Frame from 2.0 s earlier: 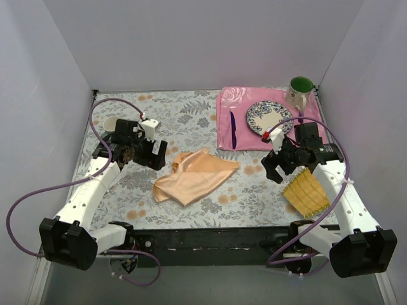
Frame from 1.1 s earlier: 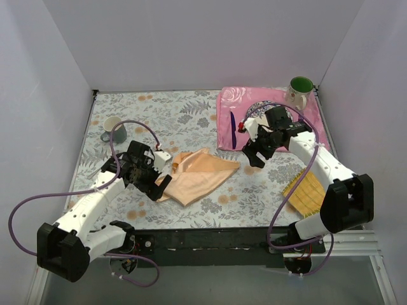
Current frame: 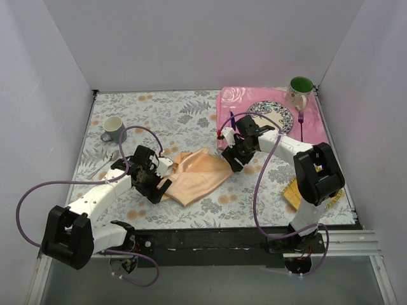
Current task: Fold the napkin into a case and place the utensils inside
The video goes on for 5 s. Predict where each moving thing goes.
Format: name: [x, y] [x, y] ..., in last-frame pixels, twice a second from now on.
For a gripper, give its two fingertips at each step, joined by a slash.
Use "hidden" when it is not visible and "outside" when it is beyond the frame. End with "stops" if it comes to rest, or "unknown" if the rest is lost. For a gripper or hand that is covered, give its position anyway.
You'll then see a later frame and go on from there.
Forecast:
peach cloth napkin: [194, 176] [195, 176] [196, 175] [196, 174] [196, 174] [196, 174] [191, 173] [190, 173] [190, 173] [184, 157] [175, 125]
robot's left gripper: [146, 189]/[160, 201] [149, 191]/[160, 200] [155, 185]/[156, 185] [146, 171]/[153, 175] [148, 173]/[156, 177] [151, 177]/[156, 179] [149, 170]/[150, 170] [149, 171]/[150, 171] [149, 170]/[150, 170] [141, 151]/[142, 152] [115, 96]/[117, 97]
robot's right gripper: [233, 171]/[241, 161] [232, 170]/[237, 163] [236, 182]/[236, 182] [232, 185]/[236, 173] [241, 190]/[243, 176] [240, 190]/[241, 177] [241, 191]/[241, 177] [236, 195]/[235, 188] [232, 195]/[231, 191] [229, 165]/[229, 165] [238, 97]/[238, 97]

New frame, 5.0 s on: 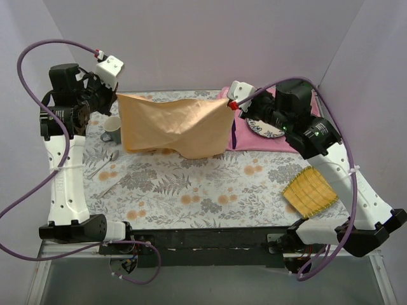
peach cloth napkin: [174, 126] [183, 110] [183, 106] [181, 105] [179, 119] [183, 161] [193, 166] [192, 164] [197, 147] [199, 135] [190, 154]
robot's left gripper: [115, 96]/[117, 97] [95, 74]/[97, 75] [89, 48]/[92, 48] [85, 69]/[87, 70] [69, 76]/[72, 77] [114, 104]/[116, 105] [138, 128]/[139, 129] [137, 125]/[139, 125] [123, 107]/[125, 107] [98, 115]/[101, 117] [100, 87]/[102, 89]
robot's right gripper: [238, 96]/[238, 96] [251, 64]/[251, 64] [241, 33]/[241, 33] [253, 47]/[253, 47] [269, 60]/[269, 60] [244, 90]/[244, 90] [236, 115]/[236, 115] [237, 107]/[237, 107] [245, 101]/[245, 101] [288, 114]/[288, 114] [276, 91]/[276, 91]

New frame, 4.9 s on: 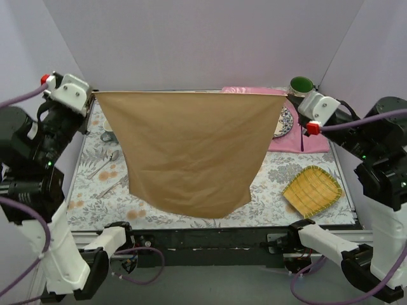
peach cloth napkin: [190, 148] [190, 169] [191, 172] [192, 175] [192, 179] [192, 182] stops
robot's left gripper: [90, 89]/[93, 90] [124, 107]/[125, 108] [136, 119]/[138, 120] [132, 137]/[134, 138] [133, 172]/[134, 173] [130, 175]/[131, 176] [132, 196]/[133, 197] [130, 190]/[131, 191] [128, 190]/[129, 191] [129, 198]/[130, 200] [127, 193]/[128, 194]
robot's right gripper: [285, 94]/[285, 94] [254, 106]/[254, 106] [243, 116]/[243, 116] [248, 129]/[248, 129] [250, 168]/[250, 168] [250, 177]/[250, 177] [249, 195]/[249, 195] [247, 194]/[247, 194] [246, 198]/[246, 198] [245, 202]/[245, 202] [245, 202]/[245, 202]

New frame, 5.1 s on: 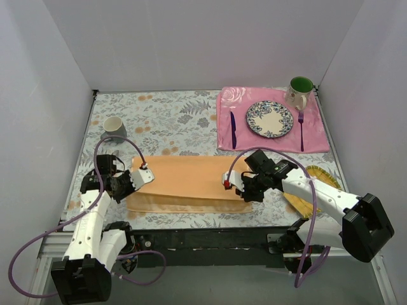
robot's left gripper: [127, 192]/[128, 193] [126, 193]/[129, 201] [130, 183]/[137, 191] [133, 184]/[139, 190] [135, 191]/[141, 195] [139, 168]/[146, 172] [140, 169]/[147, 174] [141, 180]/[147, 184] [146, 165]/[152, 169] [148, 163]/[155, 166] [150, 165]/[157, 168]
robot's right gripper: [245, 201]/[245, 201] [244, 207]/[244, 201] [236, 197]/[236, 190] [234, 198]/[234, 196] [233, 205]/[233, 205] [227, 223]/[227, 222] [227, 175]/[227, 174] [236, 186]/[236, 186] [235, 209]/[235, 209] [224, 191]/[224, 191] [228, 205]/[228, 205]

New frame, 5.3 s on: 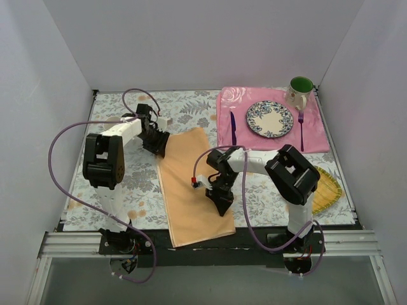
peach cloth napkin: [193, 189] [192, 186] [191, 182] [190, 181] [190, 180] stops
robot's left gripper: [157, 154]/[164, 156] [161, 143]/[170, 145] [167, 159]/[172, 159] [167, 157]/[168, 156] [165, 155]/[166, 155] [166, 155]/[168, 154] [188, 123]/[198, 119] [210, 134]/[218, 124] [210, 129]/[219, 119] [210, 121]/[219, 112] [207, 123]/[214, 114]
robot's right gripper: [221, 215]/[221, 215] [215, 171]/[216, 170] [207, 166]/[208, 165] [202, 145]/[202, 145] [201, 135]/[201, 135] [202, 136]/[202, 136] [210, 141]/[210, 141] [210, 166]/[210, 166] [211, 174]/[211, 174] [210, 173]/[210, 173] [206, 149]/[208, 150]

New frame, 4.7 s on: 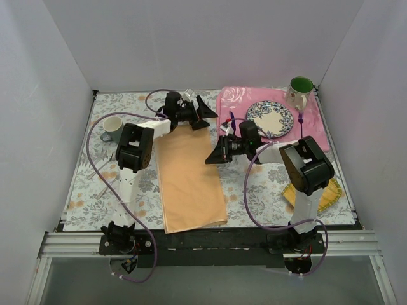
peach cloth napkin: [190, 177] [190, 177] [190, 177] [190, 177] [190, 175] [187, 170] stops
robot's left gripper: [210, 125]/[218, 115] [200, 132]/[205, 122] [213, 165]/[220, 160] [220, 182]/[228, 179] [187, 157]/[195, 149] [178, 150]/[185, 141] [192, 146]/[198, 139] [208, 146]/[213, 135] stops
robot's right gripper: [205, 161]/[206, 161] [214, 133]/[215, 133] [207, 141]/[207, 141] [206, 149]/[206, 149] [205, 143]/[205, 143] [201, 133]/[207, 138] [205, 135]/[207, 138] [207, 159]/[211, 163] [205, 174]/[210, 178] [209, 185]/[215, 190] [214, 200]/[220, 204]

